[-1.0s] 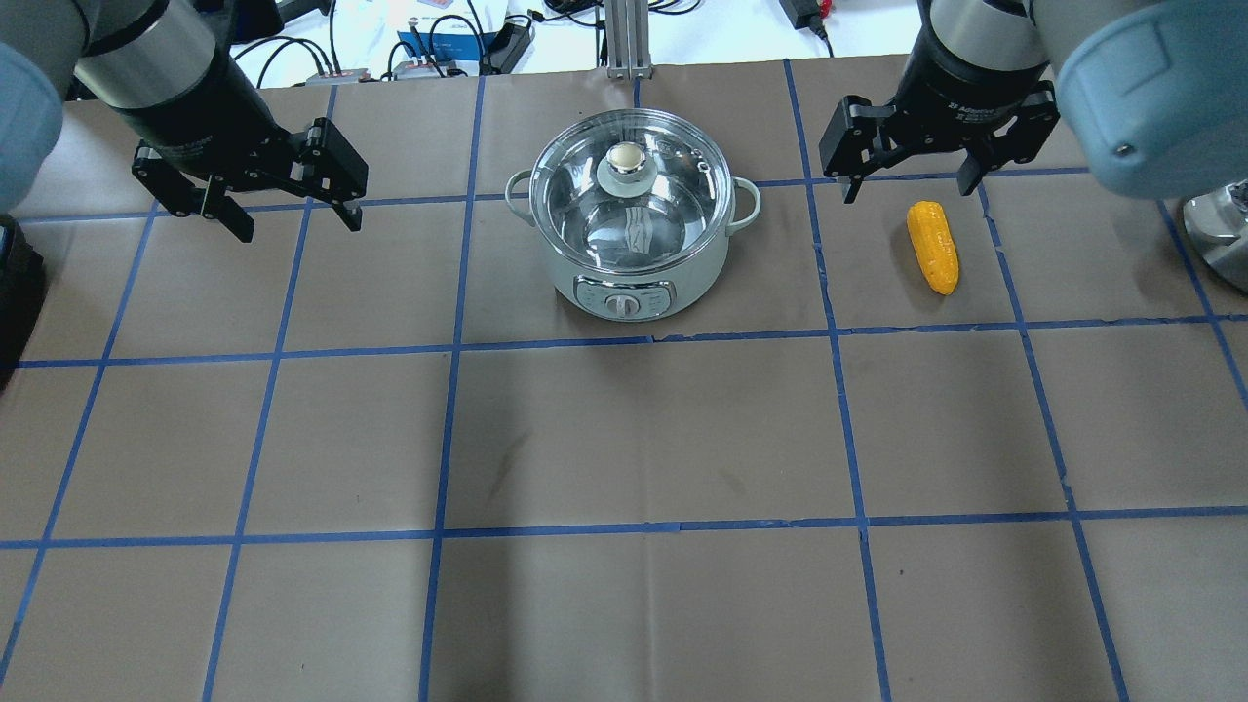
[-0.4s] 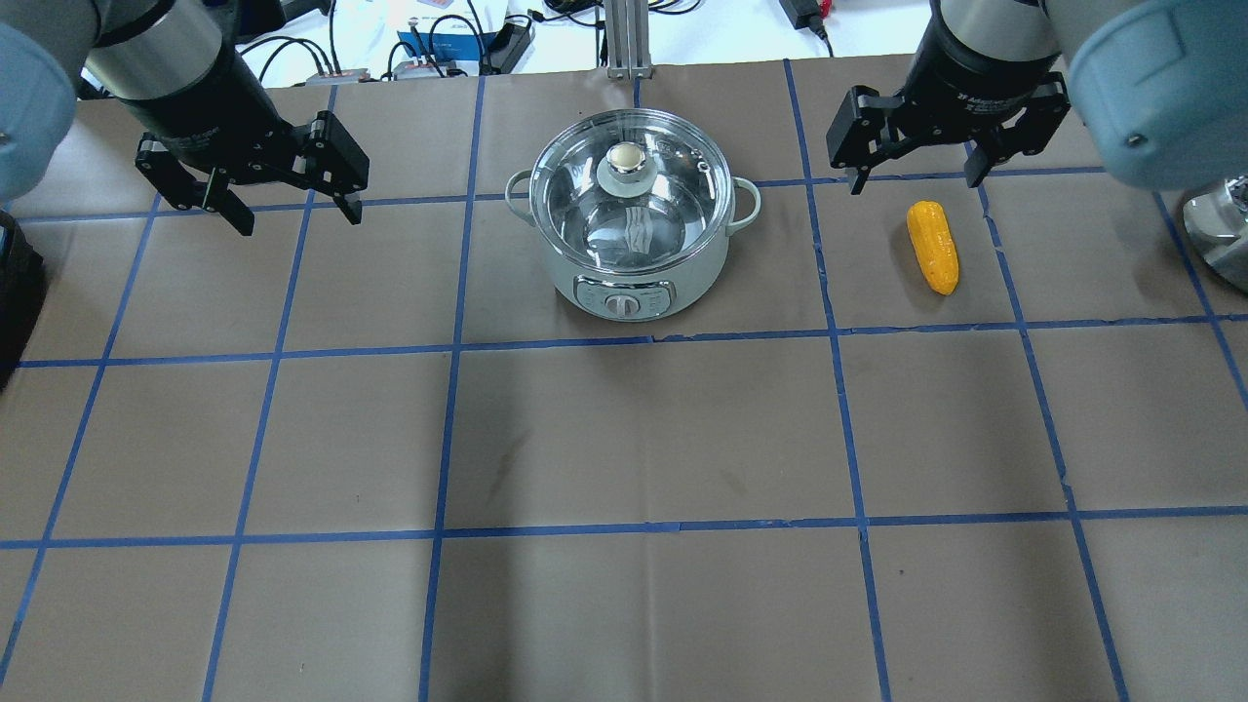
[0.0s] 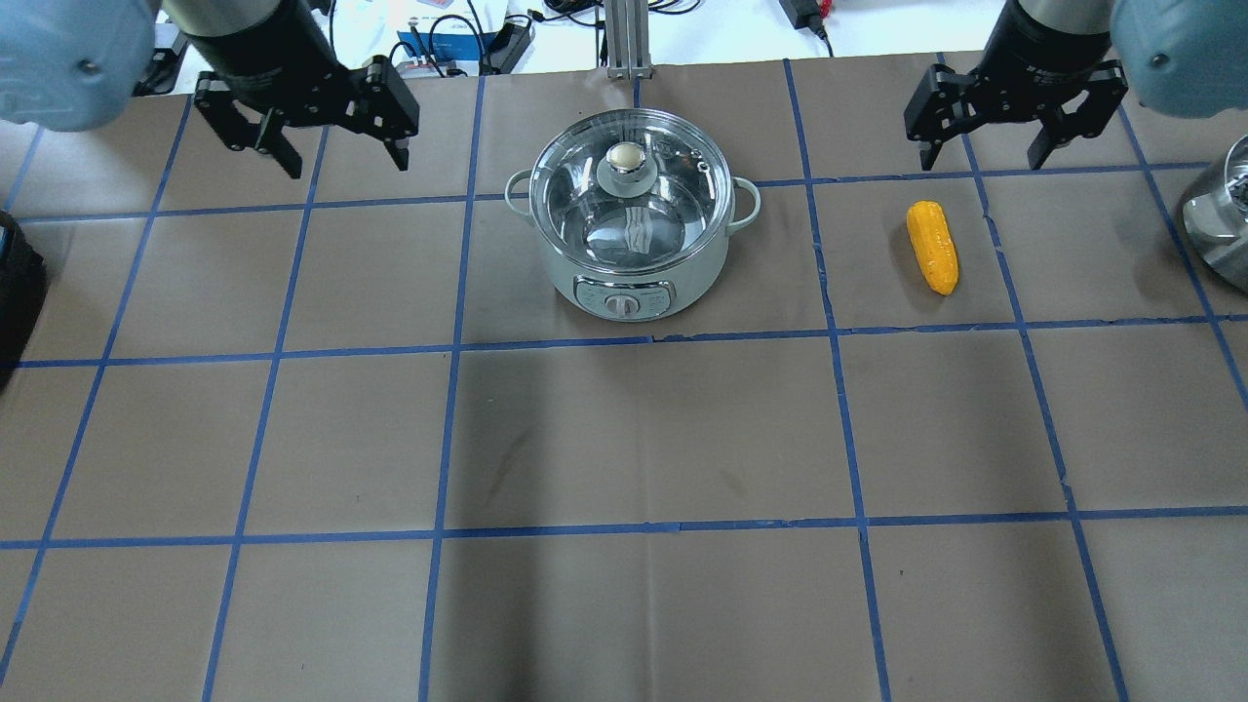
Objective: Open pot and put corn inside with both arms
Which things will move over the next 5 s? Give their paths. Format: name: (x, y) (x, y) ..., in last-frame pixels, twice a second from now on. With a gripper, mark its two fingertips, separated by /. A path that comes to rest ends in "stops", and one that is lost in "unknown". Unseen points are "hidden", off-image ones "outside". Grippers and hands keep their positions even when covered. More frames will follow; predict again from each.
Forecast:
glass pot lid: (632, 187) (632, 187) (632, 187) (632, 187) (632, 187) (632, 180) (548, 149) (369, 179) (350, 230) (371, 261) (372, 265)
yellow corn cob: (932, 246) (932, 246) (932, 246) (927, 245) (951, 213) (969, 201) (886, 196) (700, 179) (648, 205) (642, 220) (642, 220)
robot's left gripper: (308, 171)/(405, 162) (498, 124)/(584, 112) (575, 152)/(651, 137) (588, 166)/(660, 151) (597, 171)/(656, 159) (607, 168)/(646, 160) (531, 129)/(573, 121) (340, 160)/(381, 154) (318, 221)/(353, 216) (339, 252)/(372, 247) (330, 250)/(373, 245)
robot's right gripper: (927, 164)/(1026, 163) (925, 195)/(1000, 197) (891, 240)/(951, 243) (905, 248)/(931, 249) (924, 212)/(953, 213) (940, 195)/(973, 196) (867, 189)/(899, 189) (685, 171)/(715, 172) (635, 195)/(663, 196) (628, 210)/(656, 210) (627, 224)/(653, 223)

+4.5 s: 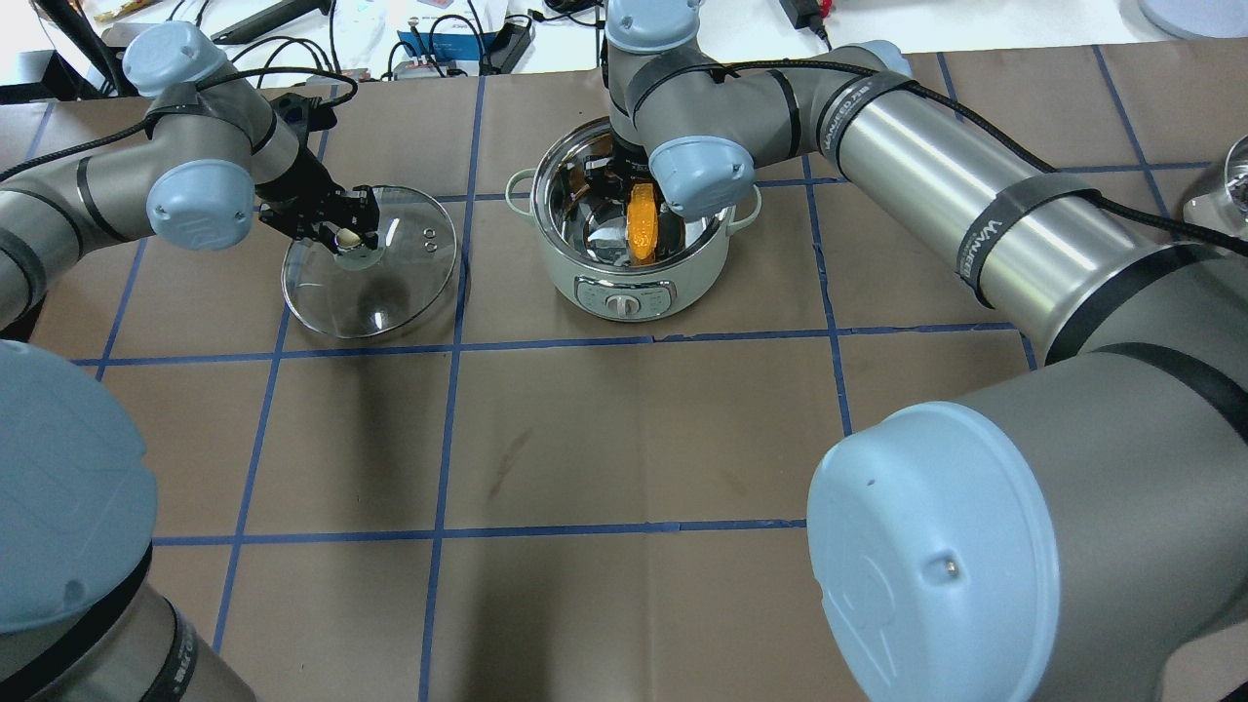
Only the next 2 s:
robot's left gripper: (339, 251)/(372, 247) (332, 251)/(373, 246) (286, 230)/(358, 222) (276, 220)/(369, 214) (284, 225)/(378, 221)
robot's right gripper: (629, 210)/(656, 209) (627, 223)/(653, 223) (615, 211)/(674, 210) (652, 162)/(735, 162) (782, 178)/(886, 179)

